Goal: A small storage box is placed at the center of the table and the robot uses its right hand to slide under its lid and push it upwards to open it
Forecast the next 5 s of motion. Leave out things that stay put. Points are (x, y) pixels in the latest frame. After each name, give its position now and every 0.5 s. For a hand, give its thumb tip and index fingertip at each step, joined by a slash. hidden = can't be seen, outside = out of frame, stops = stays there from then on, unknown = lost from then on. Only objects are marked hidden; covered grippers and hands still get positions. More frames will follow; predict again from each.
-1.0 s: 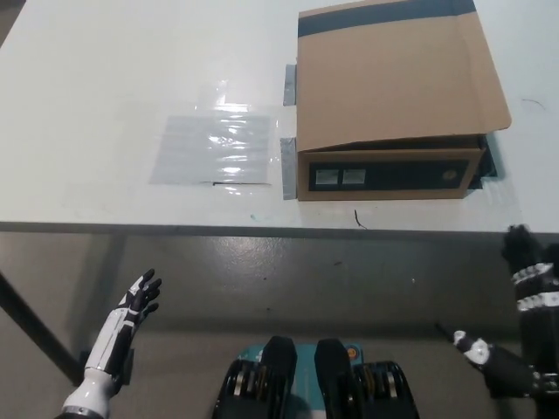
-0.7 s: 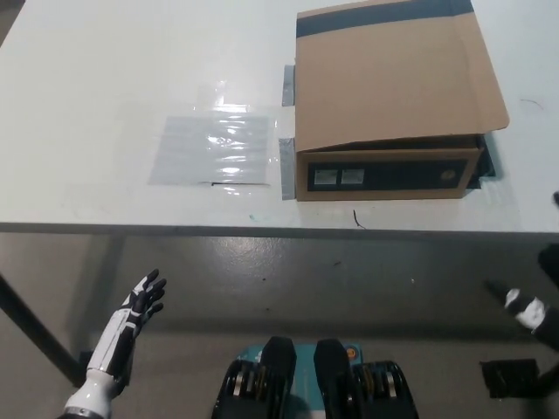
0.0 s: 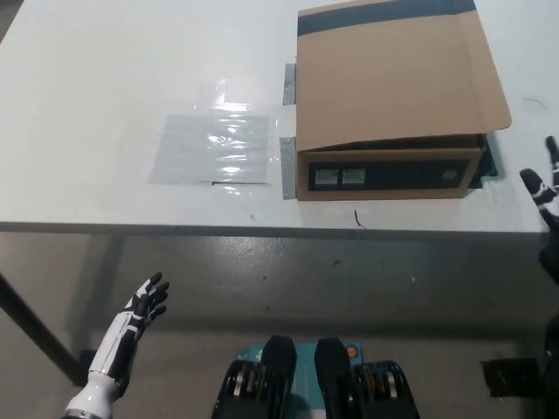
brown cardboard box lid: (397, 77) (397, 77) (397, 77) (396, 64) (385, 47) (354, 36) (290, 43) (237, 88) (226, 114) (209, 82) (199, 70)
left robot hand: (151, 293)/(160, 273) (153, 293)/(162, 273) (158, 292)/(166, 274) (159, 292)/(167, 272) (159, 291)/(167, 272) (163, 292)/(172, 273) (170, 291)/(179, 273) (177, 285)/(187, 266) (183, 278)/(194, 259) (187, 281)/(198, 262) (190, 286)/(200, 268)
right robot hand: (525, 172)/(549, 138) (516, 153)/(509, 134) (501, 127)/(512, 101) (485, 110)/(497, 86) (466, 68)/(479, 42) (404, 32)/(418, 10) (282, 24)/(291, 0) (197, 104)/(217, 89) (182, 157)/(212, 149) (197, 91)/(228, 73) (259, 14)/(295, 6)

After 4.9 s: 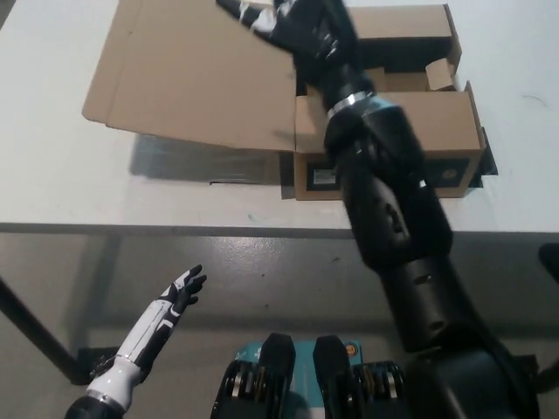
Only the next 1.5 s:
right robot hand: (216, 0)/(252, 0) (432, 71)/(469, 31) outside (438, 369)/(489, 275)

